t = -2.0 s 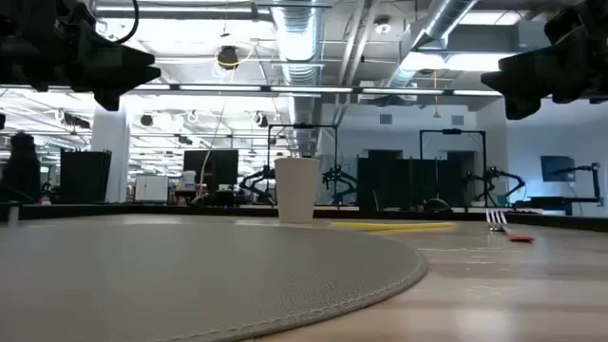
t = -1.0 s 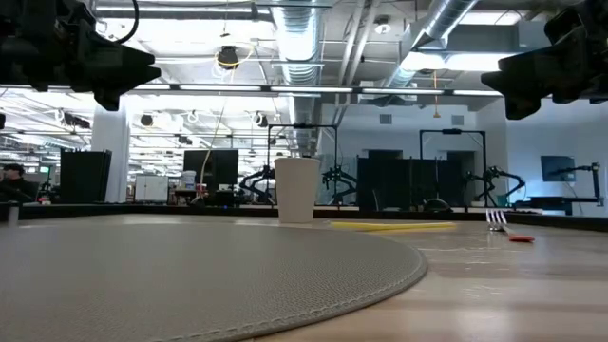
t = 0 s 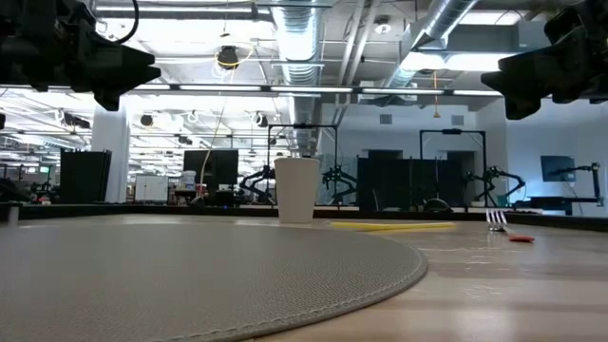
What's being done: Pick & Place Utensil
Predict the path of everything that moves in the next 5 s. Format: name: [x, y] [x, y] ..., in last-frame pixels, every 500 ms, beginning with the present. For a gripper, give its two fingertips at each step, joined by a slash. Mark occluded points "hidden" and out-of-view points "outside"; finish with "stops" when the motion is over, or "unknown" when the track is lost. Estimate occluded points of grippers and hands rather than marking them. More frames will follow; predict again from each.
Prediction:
robot's left gripper: [157, 89]/[152, 79] [157, 89]/[152, 79] [157, 89]/[152, 79] [157, 89]/[152, 79] [157, 89]/[152, 79] [157, 89]/[152, 79] [157, 89]/[152, 79] [157, 88]/[152, 78] [158, 74]/[152, 61] [170, 36]/[163, 21] [143, 88]/[127, 70]
robot's right gripper: [495, 67]/[480, 79] [495, 67]/[480, 79] [495, 67]/[480, 79] [495, 67]/[480, 79] [495, 67]/[480, 79] [495, 67]/[480, 79] [495, 67]/[480, 79] [494, 67]/[480, 79] [495, 67]/[480, 79] [494, 63]/[480, 75] [495, 31]/[481, 45]

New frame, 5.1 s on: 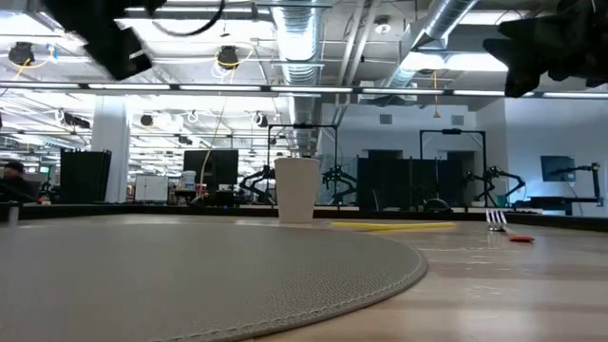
white ribbed bowl: hidden hidden hidden hidden hidden [28, 47] [132, 103] [112, 112] [108, 132] [105, 152] [103, 165]
robot's left gripper: [119, 97]/[102, 77] outside outside outside outside [37, 115]/[36, 114] [165, 185]/[165, 184] [156, 188]/[155, 187] [156, 181]/[154, 179] [155, 202]/[149, 196] [209, 111]/[195, 87]
robot's right gripper: [495, 30]/[481, 44] [494, 67]/[480, 77] [493, 39]/[480, 50] [493, 35]/[481, 45] [494, 34]/[482, 43] [497, 15]/[485, 24] [497, 13]/[486, 22] [498, 9]/[486, 20] outside/[490, 10] outside outside

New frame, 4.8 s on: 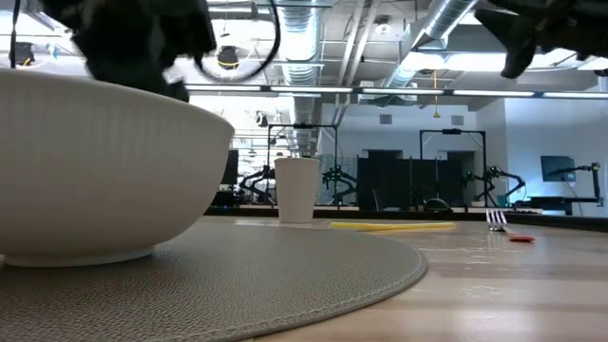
orange-handled fork: [506, 229] [506, 229] [506, 229] [502, 228] [495, 227] [495, 228] [491, 228] [480, 227] [470, 226] [456, 219] [418, 159]
robot's left gripper: [185, 162]/[172, 142] [231, 43]/[226, 29] [224, 25]/[221, 12] [225, 28]/[222, 16] [225, 28]/[222, 16] [225, 28]/[222, 16] [225, 28]/[222, 15] [225, 28]/[222, 15] [223, 39]/[220, 28] [223, 38]/[220, 27] [210, 85]/[206, 79]
robot's right gripper: outside/[472, 11] [426, 21]/[423, 37] [483, 163]/[491, 170] [516, 226]/[528, 229] [492, 231]/[505, 235] [490, 240]/[504, 243] [482, 224]/[483, 224] [477, 193]/[477, 193] [476, 222]/[481, 219] [480, 241]/[481, 240] [439, 180]/[439, 180]

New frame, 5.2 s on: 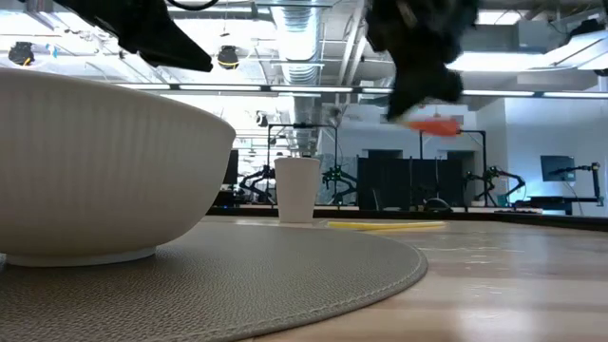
orange-handled fork: [397, 121] [185, 26] [205, 37] [197, 53] [199, 59] [209, 68] [211, 74] [201, 105] stops
robot's left gripper: [211, 85]/[209, 80] [207, 79]/[208, 76] [206, 79]/[207, 77] [205, 81]/[205, 78] [107, 109]/[100, 106] [42, 129]/[41, 129] [32, 145]/[32, 145] [31, 148]/[31, 148] [59, 123]/[59, 123] [165, 60]/[162, 57] [183, 85]/[179, 82]
robot's right gripper: [391, 124]/[391, 124] outside [278, 2]/[278, 2] [230, 27]/[230, 27] [235, 35]/[235, 35] [239, 46]/[239, 46] [234, 46]/[240, 56] [227, 38]/[243, 64] [232, 28]/[245, 53] [374, 32]/[379, 46] outside

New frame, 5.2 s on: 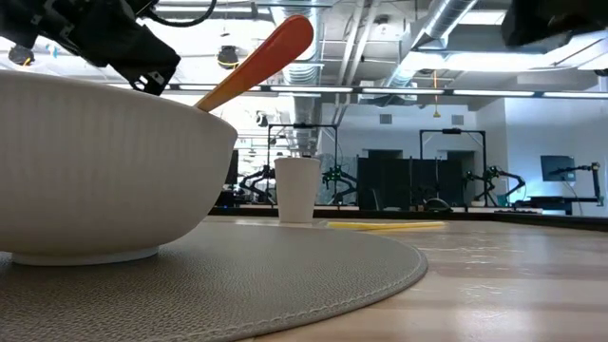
green-handled spoon: hidden hidden hidden hidden hidden [597, 266] [595, 266] [595, 266] [565, 242] hidden hidden
robot's left gripper: [177, 82]/[174, 78] [177, 82]/[174, 78] [177, 81]/[174, 78] [178, 80]/[175, 75] [180, 75]/[177, 71] [180, 75]/[177, 71] [180, 75]/[177, 70] [181, 73]/[178, 69] [181, 72]/[178, 67] [192, 40]/[189, 35] [185, 1]/outside
robot's right gripper: outside outside outside outside outside outside outside outside outside [476, 68]/[476, 68] outside

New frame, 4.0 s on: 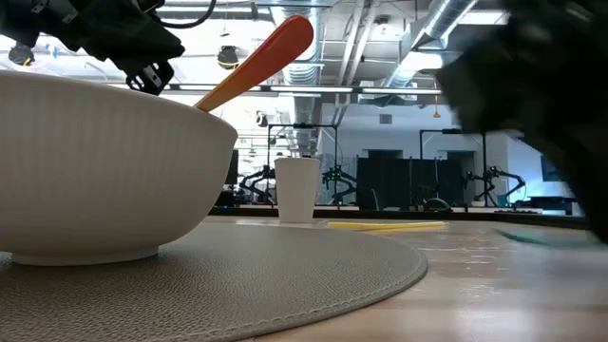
white ribbed bowl: [105, 165] [105, 165] [105, 165] [105, 165] [105, 165] [110, 166] [117, 168] stops
orange-handled fork: [201, 105] [201, 105] [201, 105] [201, 105] [201, 105] [206, 103] [214, 100] stops
green-handled spoon: [565, 242] hidden hidden hidden [79, 57] [51, 68] [32, 74] stops
robot's left gripper: [181, 72]/[178, 67] [192, 40]/[189, 35] [185, 1]/outside outside outside outside outside outside outside outside outside
robot's right gripper: outside [476, 68]/[476, 68] outside outside [58, 18]/[58, 18] [58, 115]/[58, 115] [71, 135]/[74, 139] [50, 79]/[56, 89] [175, 23]/[175, 35] outside [370, 70]/[368, 75]

